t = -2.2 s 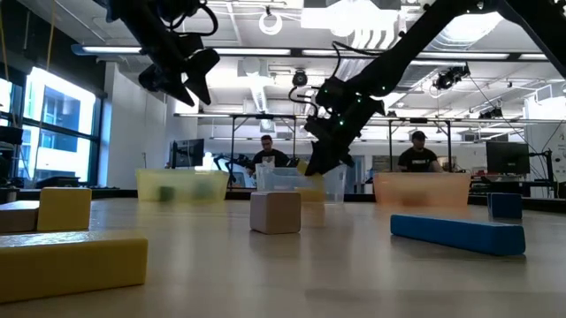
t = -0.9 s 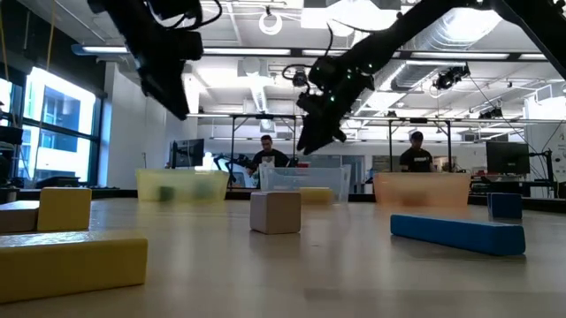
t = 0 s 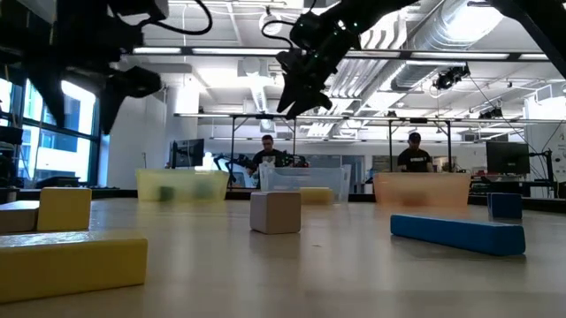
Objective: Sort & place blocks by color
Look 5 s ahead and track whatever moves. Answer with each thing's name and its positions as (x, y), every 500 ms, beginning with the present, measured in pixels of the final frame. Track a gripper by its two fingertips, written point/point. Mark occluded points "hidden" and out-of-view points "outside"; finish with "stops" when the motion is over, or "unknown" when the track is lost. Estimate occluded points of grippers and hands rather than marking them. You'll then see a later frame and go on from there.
long natural wood block: (21, 216) (21, 216) (21, 216) (21, 216) (21, 216) (41, 196) (61, 177) (101, 163) (172, 145) (222, 114) (234, 98)
yellow cube: (65, 209) (65, 209) (65, 209) (65, 209) (65, 209) (80, 209) (94, 208) (103, 208) stops
robot's left gripper: (114, 136)/(75, 131) (94, 158)/(42, 157) (86, 180)/(27, 185) (81, 210)/(21, 217) (73, 221)/(25, 227) (59, 220)/(33, 222) (62, 197)/(37, 197) (95, 172)/(78, 172) (151, 161)/(144, 162) (205, 124)/(205, 126) (210, 111)/(211, 114)
robot's right gripper: (279, 113)/(286, 119) (271, 111)/(280, 117) (269, 110)/(278, 116) (271, 111)/(280, 117) (275, 114)/(284, 120) (276, 115)/(285, 120) (277, 115)/(286, 121) (278, 113)/(288, 122) (277, 98)/(285, 113) (259, 84)/(267, 100) (246, 75)/(254, 93)

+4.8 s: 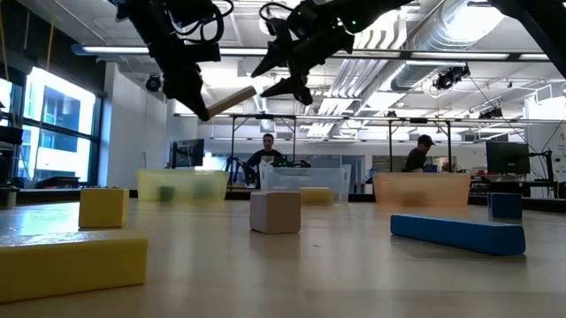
long natural wood block: (229, 102) (241, 90) (243, 90) (255, 105) (279, 116) (316, 107) (356, 122) (393, 142) (409, 166) (413, 174) (414, 199)
robot's left gripper: (206, 115)/(207, 118) (219, 105)/(220, 108) (219, 103)/(221, 106) (219, 100)/(224, 106) (214, 102)/(221, 108) (210, 104)/(218, 110) (214, 100)/(223, 105) stops
robot's right gripper: (252, 77)/(260, 95) (244, 80)/(254, 95) (246, 84)/(248, 87) (256, 96)/(257, 99) (283, 112)/(285, 114) (316, 91)/(317, 92) (360, 101)/(362, 101) (397, 136)/(400, 137) (411, 157)/(414, 159) (412, 161)/(417, 164) (407, 155)/(418, 161)

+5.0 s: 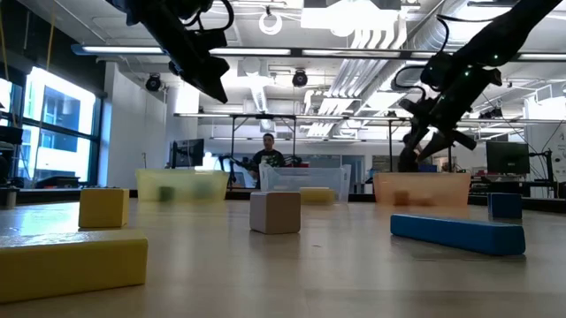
robot's left gripper: (215, 97)/(225, 101) (211, 102)/(221, 106) (207, 114)/(216, 115) (195, 125)/(202, 124) (198, 123)/(206, 120) stops
robot's right gripper: (406, 153)/(417, 160) (388, 116)/(397, 128) (373, 91)/(381, 106) (360, 57)/(369, 76) outside/(355, 10) (352, 15)/(370, 37) (392, 65)/(417, 84) (435, 129)/(459, 142) (444, 178)/(468, 186) (439, 211)/(476, 219) (472, 248)/(505, 251)

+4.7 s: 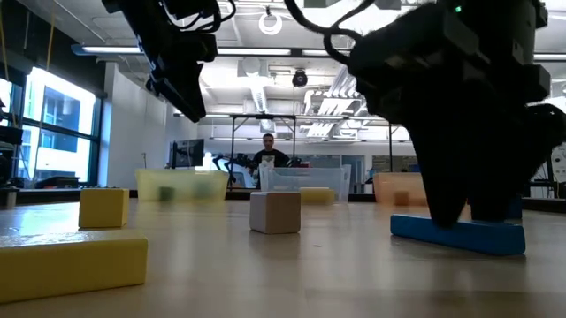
long blue block: (457, 234) (458, 232) (458, 230) (353, 173) (289, 122) (268, 102) (265, 101) (268, 104) (271, 106) stops
robot's left gripper: (200, 122)/(207, 117) (198, 123)/(209, 117) (200, 122)/(212, 115) (204, 121)/(213, 108) (207, 119)/(218, 103) (220, 110)/(234, 91) (233, 101)/(248, 82) (255, 112)/(268, 93) (261, 115)/(270, 102) (267, 107)/(268, 104) (268, 105)/(269, 102)
robot's right gripper: (445, 227)/(483, 234) (474, 248)/(493, 250) (458, 236)/(469, 237) (354, 173)/(364, 176) (282, 121)/(289, 126) (270, 106)/(274, 108) (274, 110)/(275, 110) (274, 110)/(275, 110) (277, 113)/(278, 112) stops

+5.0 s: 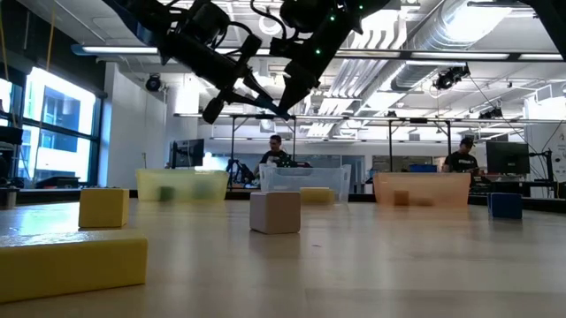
long blue block: (272, 108) (250, 125) (227, 143) (208, 155) (194, 168) (193, 193) stops
robot's left gripper: (268, 105)/(269, 102) (263, 112)/(265, 109) (233, 134)/(235, 133) (200, 148)/(202, 148) (189, 152)/(192, 152) (182, 153)/(189, 154) (186, 149)/(194, 148) (183, 118)/(192, 113) (166, 103)/(173, 96) (161, 103)/(168, 97) (160, 104)/(167, 98)
robot's right gripper: (279, 114)/(280, 113) (278, 113)/(281, 113) (276, 111)/(283, 113) (265, 102)/(274, 108) (259, 104)/(269, 110) (252, 98)/(264, 106) (237, 81)/(250, 93) (217, 37)/(230, 54) (253, 21)/(267, 39) (275, 51)/(292, 68) (279, 108)/(296, 120)

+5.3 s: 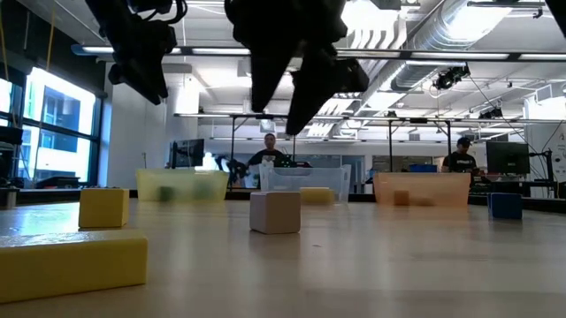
natural wood cube: (275, 212) (275, 212) (277, 211) (286, 190) (281, 131) (296, 100) (333, 102) (371, 127) (398, 162) (405, 191) (405, 197)
robot's left gripper: (159, 104)/(167, 98) (158, 105)/(166, 99) (158, 105)/(165, 99) (158, 105)/(165, 100) (158, 105)/(165, 100) (161, 101)/(169, 97) (183, 87)/(190, 84) stops
robot's right gripper: (262, 114)/(292, 134) (257, 185)/(301, 196) (258, 218)/(296, 223) (276, 208)/(292, 209) (277, 134)/(286, 134) (295, 106)/(302, 105) (323, 104)/(329, 102) (376, 128)/(381, 125) (400, 165)/(408, 163) (404, 181)/(413, 180) (403, 182)/(420, 182)

